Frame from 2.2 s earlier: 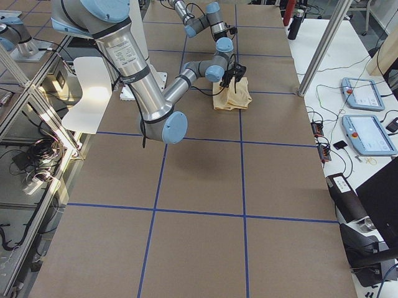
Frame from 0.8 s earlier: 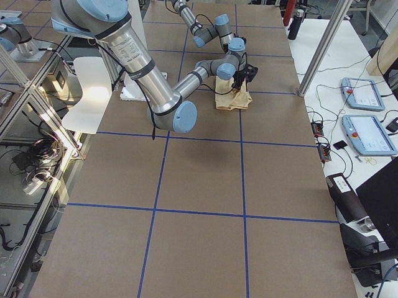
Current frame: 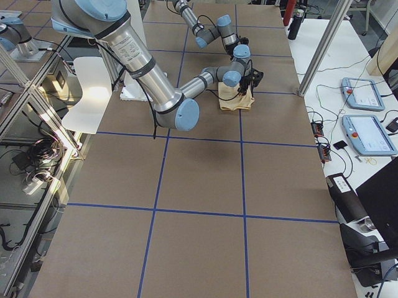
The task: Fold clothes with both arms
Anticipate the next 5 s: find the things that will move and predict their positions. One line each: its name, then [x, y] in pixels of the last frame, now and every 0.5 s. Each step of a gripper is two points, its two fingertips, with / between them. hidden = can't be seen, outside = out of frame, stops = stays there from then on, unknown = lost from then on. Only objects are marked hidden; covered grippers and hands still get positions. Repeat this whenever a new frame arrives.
robot's left gripper: [240, 72]/[240, 72] [240, 72]/[241, 72] [240, 67]/[245, 68] [239, 58]/[243, 59] [236, 54]/[240, 55] stops
robot's right gripper: [246, 92]/[246, 93] [247, 90]/[246, 91] [251, 81]/[245, 90] [241, 75]/[236, 86] [231, 81]/[231, 91] [232, 84]/[233, 94] [235, 84]/[236, 93] [243, 84]/[244, 93] [254, 81]/[255, 90] [255, 78]/[257, 87] [244, 81]/[246, 90]

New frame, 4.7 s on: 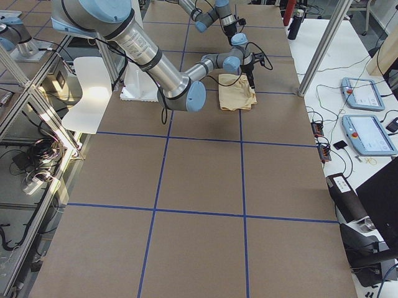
robot's left gripper: [235, 51]/[239, 52] [235, 51]/[239, 52] [235, 51]/[239, 52] [236, 51]/[239, 52] [236, 50]/[240, 51] [237, 41]/[239, 42] [238, 29]/[240, 32] [241, 21]/[243, 25] [245, 5]/[244, 11] outside/[238, 2] outside
robot's right gripper: [251, 79]/[253, 88] [241, 83]/[243, 92] [245, 87]/[247, 96] [254, 88]/[256, 96] [259, 86]/[261, 95] [263, 84]/[265, 93] [260, 90]/[262, 101] [258, 110]/[259, 123] [258, 136]/[260, 149] [246, 165]/[252, 182] [229, 178]/[234, 198]

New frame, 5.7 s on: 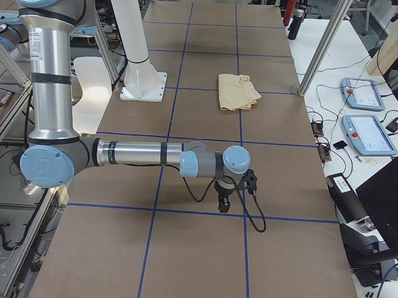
robot's right gripper: [218, 187]/[220, 208] [217, 186]/[217, 208] [215, 185]/[214, 207] [215, 186]/[214, 208] [215, 186]/[213, 208] [215, 186]/[213, 208] [214, 187]/[212, 209] [214, 187]/[212, 209] [213, 188]/[211, 210] [213, 189]/[212, 211] [213, 191]/[212, 213]

